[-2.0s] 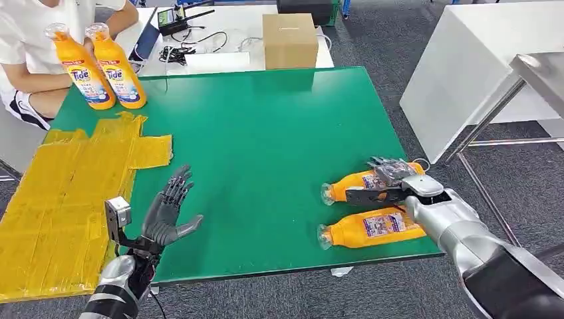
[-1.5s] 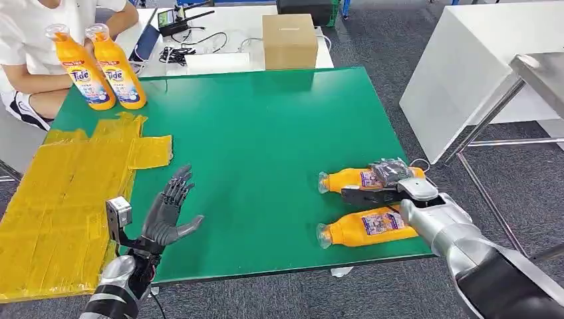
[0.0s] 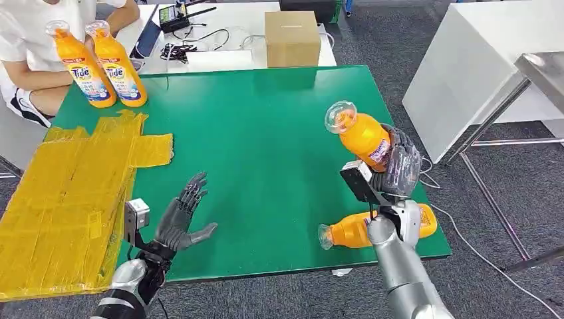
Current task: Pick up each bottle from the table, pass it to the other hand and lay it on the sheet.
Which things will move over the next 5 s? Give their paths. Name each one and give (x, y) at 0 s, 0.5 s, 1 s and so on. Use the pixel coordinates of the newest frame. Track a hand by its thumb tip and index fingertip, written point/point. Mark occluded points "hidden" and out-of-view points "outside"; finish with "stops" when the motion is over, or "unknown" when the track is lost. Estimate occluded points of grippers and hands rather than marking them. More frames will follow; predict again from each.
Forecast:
orange detergent bottle: (369, 143) (333, 152) (283, 165) (254, 180) (224, 200) (213, 205) (211, 204) (207, 202) (184, 191) (145, 186) (103, 184)
left robot hand: (217, 225)/(205, 174) (230, 221)/(219, 163) (238, 223)/(230, 158) (242, 220)/(231, 159) (236, 224)/(229, 152) (232, 228)/(228, 152) (232, 227)/(229, 173) (230, 224)/(227, 177) (205, 197)/(198, 168) (167, 190)/(160, 163) (127, 190)/(123, 159)
right robot hand: (363, 166)/(384, 127) (315, 165)/(352, 148) (270, 181)/(302, 158) (244, 198)/(273, 171) (227, 222)/(243, 186) (222, 229)/(231, 187) (221, 229)/(231, 187) (220, 229)/(232, 187) (224, 227)/(243, 164) (247, 222)/(277, 156) (276, 216)/(315, 153)

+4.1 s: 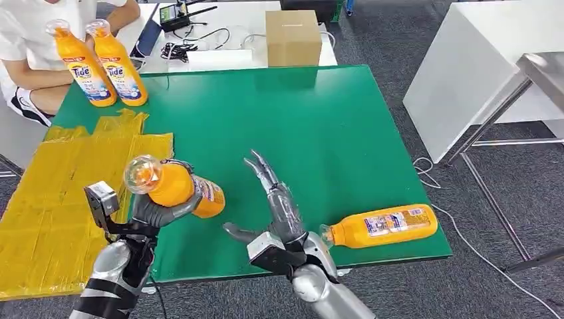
orange detergent bottle: (178, 188) (136, 186) (95, 184) (93, 192) (101, 201) (101, 201) (101, 202) (107, 200) (117, 198) (126, 200) (130, 205)
left robot hand: (199, 190)/(190, 166) (159, 190)/(153, 162) (119, 190)/(115, 158) (116, 200)/(114, 167) (122, 209)/(120, 176) (126, 208)/(119, 170) (131, 208)/(118, 164) (138, 207)/(122, 160) (147, 207)/(129, 158) (157, 209)/(142, 161) (166, 214)/(155, 175)
right robot hand: (225, 226)/(246, 159) (253, 220)/(284, 155) (282, 214)/(323, 152) (287, 215)/(329, 154) (286, 217)/(326, 156) (285, 216)/(323, 157) (283, 216)/(320, 157) (283, 216)/(320, 157) (283, 216)/(319, 158) (280, 216)/(315, 158) (270, 211)/(302, 152)
human hand: outside outside outside outside outside outside outside outside (68, 69)/(75, 82) (68, 101)/(66, 114) (56, 73)/(64, 83)

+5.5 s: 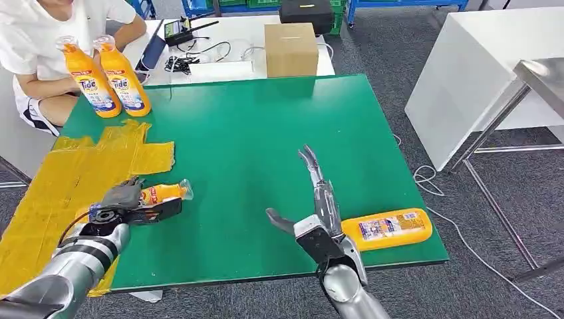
orange detergent bottle: (133, 203) (141, 202) (140, 202) (140, 202) (140, 202) (137, 196) (76, 156) (51, 102) (47, 92) stops
left robot hand: (161, 215)/(144, 179) (168, 209)/(160, 169) (169, 206)/(167, 163) (167, 206)/(169, 158) (164, 201)/(162, 157) (167, 214)/(161, 163) (176, 243)/(164, 172) (179, 253)/(166, 174) (185, 254)/(171, 173) (192, 255)/(178, 172) (195, 253)/(182, 172)
right robot hand: (267, 211)/(299, 151) (274, 220)/(307, 164) (279, 223)/(311, 168) (281, 224)/(313, 169) (283, 225)/(314, 171) (308, 240)/(315, 186) (431, 252)/(423, 192) (488, 241)/(478, 182) (467, 244)/(457, 188) (433, 251)/(423, 200) (412, 251)/(401, 208)
human hand: outside outside (65, 117)/(64, 129) (82, 134)/(77, 147) (104, 160)/(100, 174) (118, 182)/(113, 202) (66, 142)/(57, 173) (51, 113)/(61, 135) outside outside outside

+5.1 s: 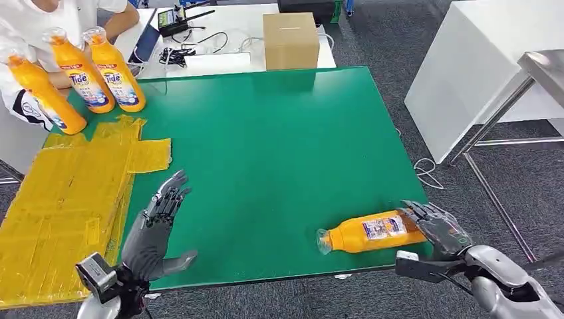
orange detergent bottle: (380, 231) (374, 234) (367, 221) (363, 210) (350, 183) (337, 156) (314, 136) (255, 149) (225, 164) (211, 168) (187, 158)
left robot hand: (196, 253)/(182, 172) (199, 249)/(185, 168) (200, 244)/(186, 166) (205, 241)/(191, 165) (222, 232)/(211, 158) (239, 224)/(231, 152) (250, 213)/(245, 143) (242, 188)/(233, 126) (240, 187)/(238, 126) (231, 189)/(235, 131) (213, 172)/(204, 133)
right robot hand: (409, 250)/(397, 209) (394, 249)/(385, 206) (384, 239)/(376, 198) (377, 230)/(375, 195) (353, 210)/(364, 179) (330, 190)/(353, 163) (301, 178)/(333, 151) (253, 194)/(279, 156) (236, 206)/(254, 162) (225, 209)/(241, 164) (225, 215)/(245, 162)

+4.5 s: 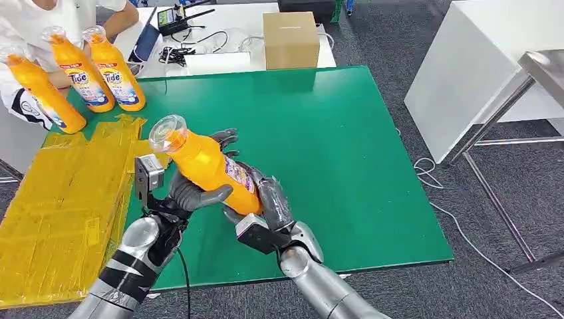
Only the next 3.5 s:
orange detergent bottle: (211, 168) (187, 158) (158, 154) (113, 176) (92, 198) (96, 199) (100, 201) (102, 202)
left robot hand: (231, 189)/(235, 131) (213, 172)/(204, 133) (186, 163)/(170, 137) (132, 184)/(131, 151) (119, 202)/(114, 171) (134, 195)/(127, 158) (149, 188)/(140, 145) (159, 183)/(147, 137)
right robot hand: (225, 209)/(241, 164) (225, 215)/(245, 162) (233, 214)/(258, 155) (265, 189)/(295, 134) (271, 189)/(300, 131) (277, 194)/(309, 137) (284, 200)/(317, 143) (287, 204)/(323, 146)

